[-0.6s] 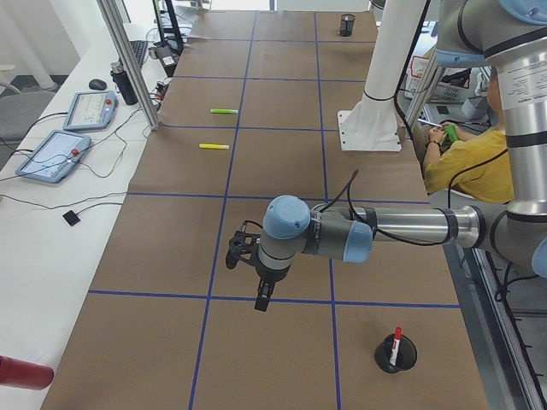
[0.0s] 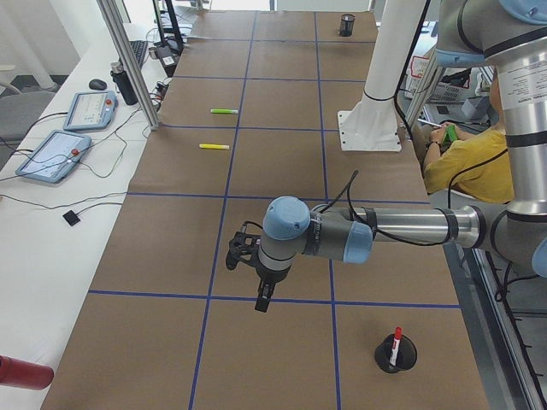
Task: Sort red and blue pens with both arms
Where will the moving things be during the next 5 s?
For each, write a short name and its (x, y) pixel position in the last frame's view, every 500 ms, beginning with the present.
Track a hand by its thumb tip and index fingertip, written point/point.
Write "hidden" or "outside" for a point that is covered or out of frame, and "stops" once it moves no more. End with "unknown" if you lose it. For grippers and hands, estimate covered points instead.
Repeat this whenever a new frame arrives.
human hand on the left: (445, 132)/(443, 126) (446, 133)/(443, 127) (446, 134)/(443, 128) (446, 134)/(443, 129) (445, 134)/(442, 129) (444, 134)/(441, 128) (445, 135)/(442, 129) (449, 136)/(445, 130) (455, 124)/(454, 118) (463, 109)/(466, 102) (480, 98)/(481, 89)

